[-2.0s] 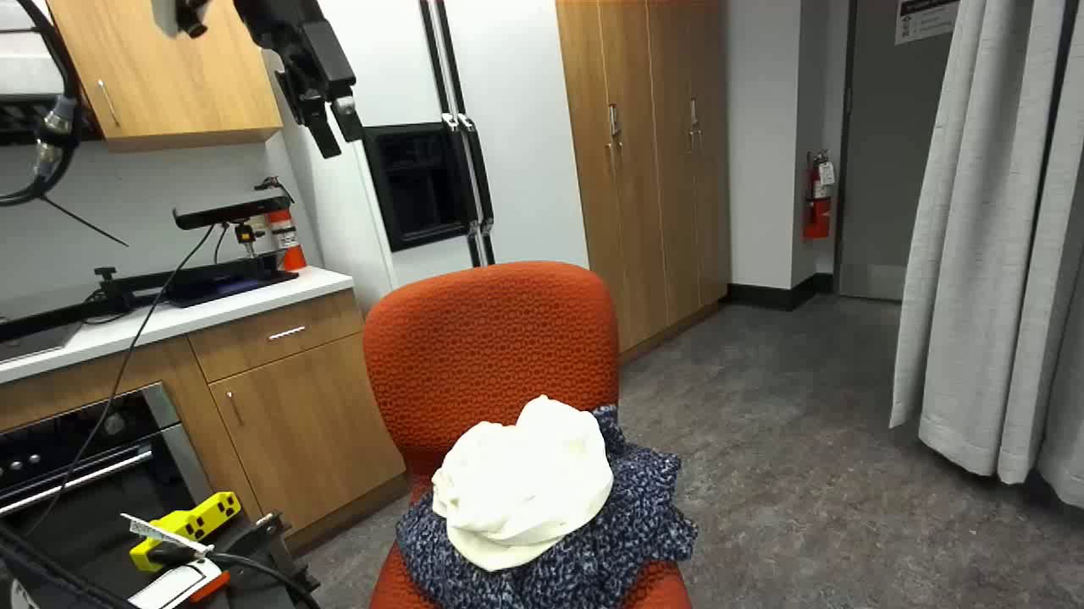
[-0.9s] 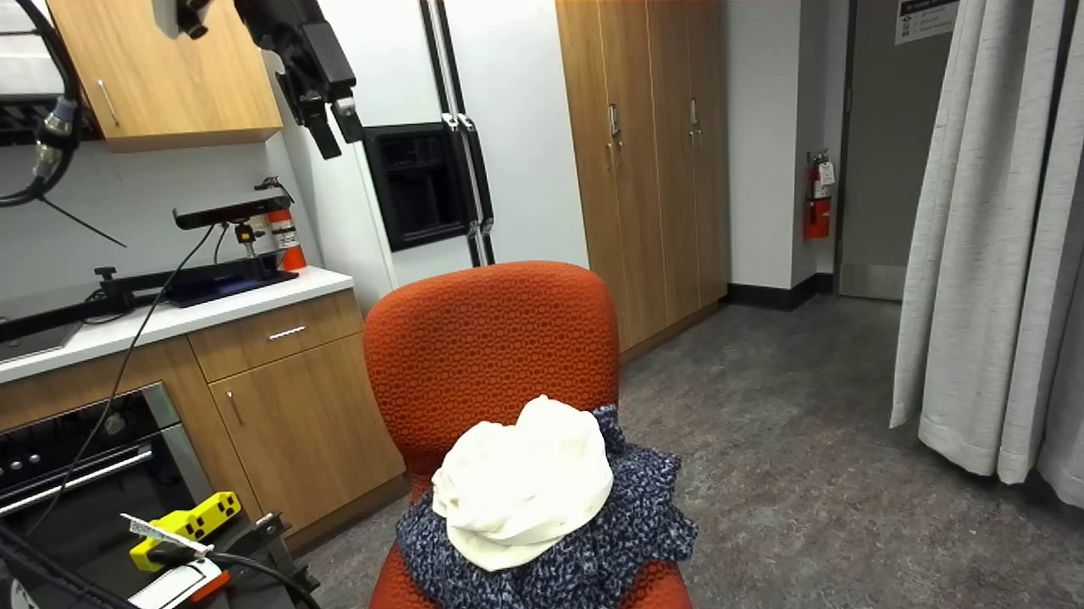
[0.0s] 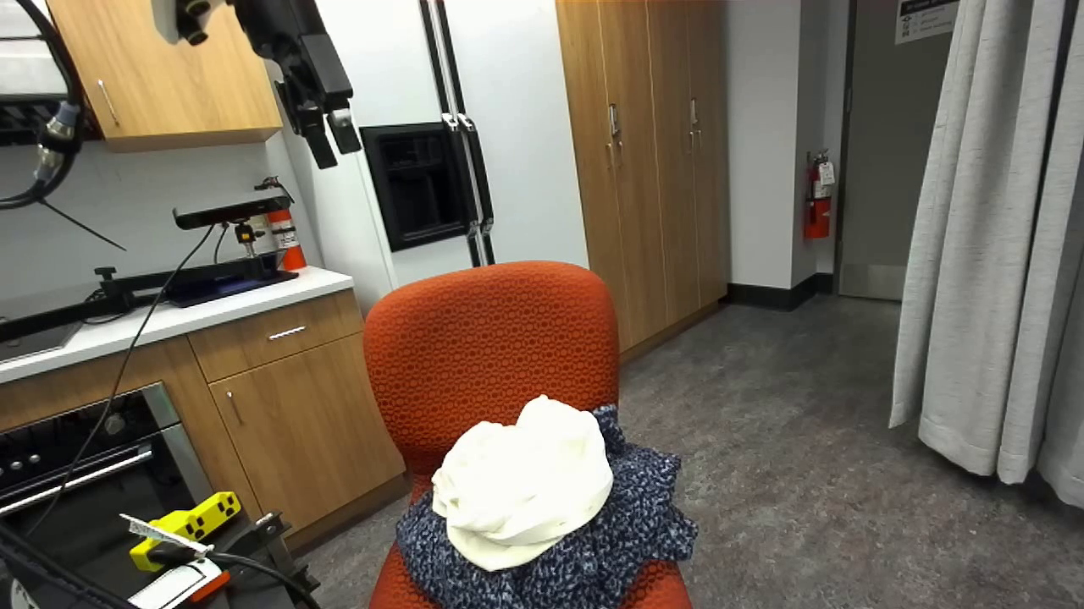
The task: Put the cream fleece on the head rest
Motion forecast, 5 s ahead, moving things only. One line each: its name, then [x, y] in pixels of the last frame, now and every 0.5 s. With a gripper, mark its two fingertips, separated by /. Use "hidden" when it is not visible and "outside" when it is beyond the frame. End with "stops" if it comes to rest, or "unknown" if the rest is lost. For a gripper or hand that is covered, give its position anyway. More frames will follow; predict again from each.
gripper: [350, 152]/[329, 167] [336, 159]/[317, 173] [357, 169]/[336, 182] [416, 234]/[389, 237] [439, 278]/[412, 276] [444, 305]/[417, 301] [482, 381]/[455, 368] [518, 417]/[494, 398] [517, 424]/[493, 405] [536, 441]/[512, 421] [548, 454]/[526, 433]

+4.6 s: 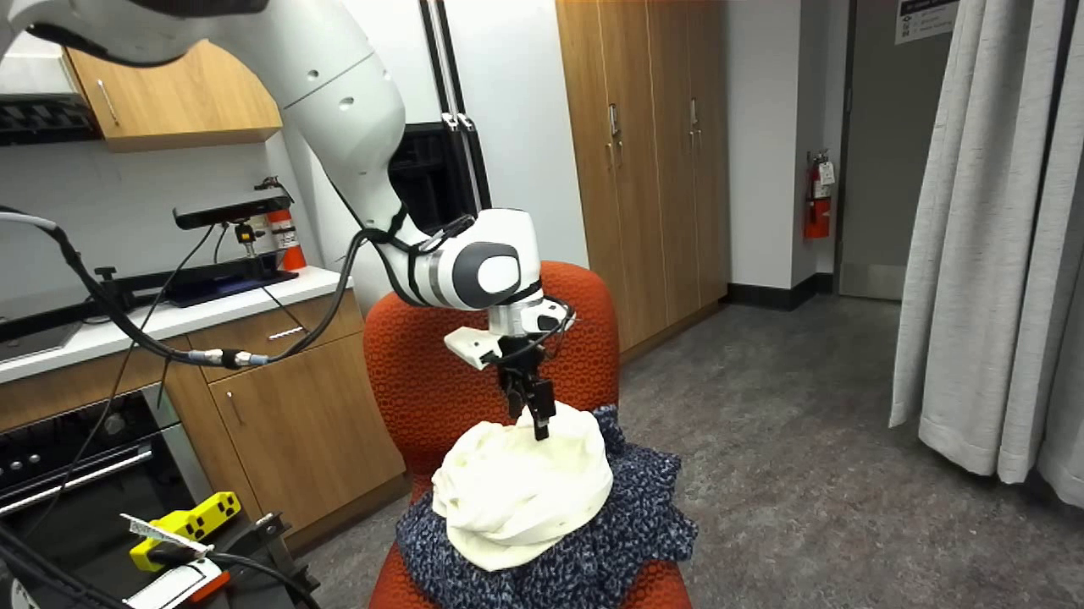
cream fleece: [522, 484] [523, 480] [524, 476] [525, 468] [516, 415] [507, 362] [505, 332] [503, 308] [500, 315] [502, 339] [505, 370]
gripper: [542, 439]/[518, 419] [545, 464]/[524, 443] [543, 468]/[535, 459] [532, 392]/[531, 391] [512, 276]/[510, 275] [476, 161]/[474, 161] [482, 114]/[479, 115] [458, 91]/[456, 91] [442, 97]/[439, 98] [438, 122]/[426, 125] [438, 116]/[410, 125]

